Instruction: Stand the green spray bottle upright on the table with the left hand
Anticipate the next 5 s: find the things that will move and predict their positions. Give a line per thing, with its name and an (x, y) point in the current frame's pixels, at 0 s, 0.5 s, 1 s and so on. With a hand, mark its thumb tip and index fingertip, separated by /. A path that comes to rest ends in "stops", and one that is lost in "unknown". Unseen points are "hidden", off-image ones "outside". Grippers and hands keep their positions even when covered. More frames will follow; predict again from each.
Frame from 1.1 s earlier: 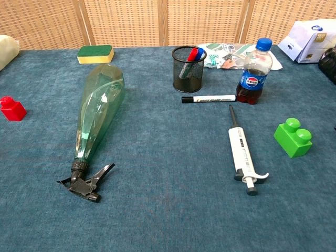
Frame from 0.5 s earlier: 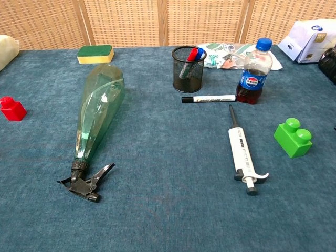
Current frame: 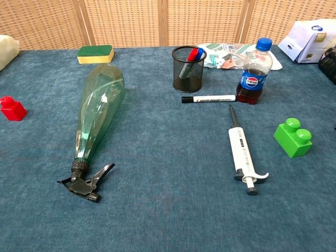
green spray bottle: (96, 124) (96, 124) (96, 124) (96, 124) (96, 124) (93, 122) (81, 114) (75, 88) (64, 63) (70, 62) (86, 69)
left robot hand: outside (5, 125)/(38, 91) (23, 136)/(85, 105) (47, 142)/(107, 121) (62, 152)/(120, 140) (68, 155)/(115, 145) (75, 155)/(99, 145) (84, 116)/(96, 101) (76, 54)/(81, 43) (64, 7)/(75, 10) (70, 6)/(77, 8)

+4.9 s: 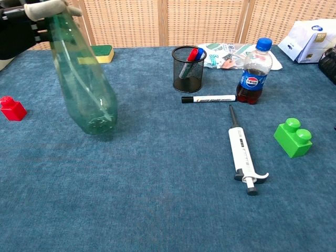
green spray bottle: (83, 68) (97, 71) (96, 73) (90, 74) (89, 73) (87, 73) (87, 74) (87, 74) (89, 74) stops
left robot hand: (66, 5)/(70, 6) (89, 13)/(103, 17) (93, 32)/(106, 27) (88, 45)/(102, 29) (86, 49)/(97, 16) (81, 52)/(90, 11) (81, 58)/(90, 14) (68, 65)/(77, 19) (47, 70)/(58, 22) outside outside

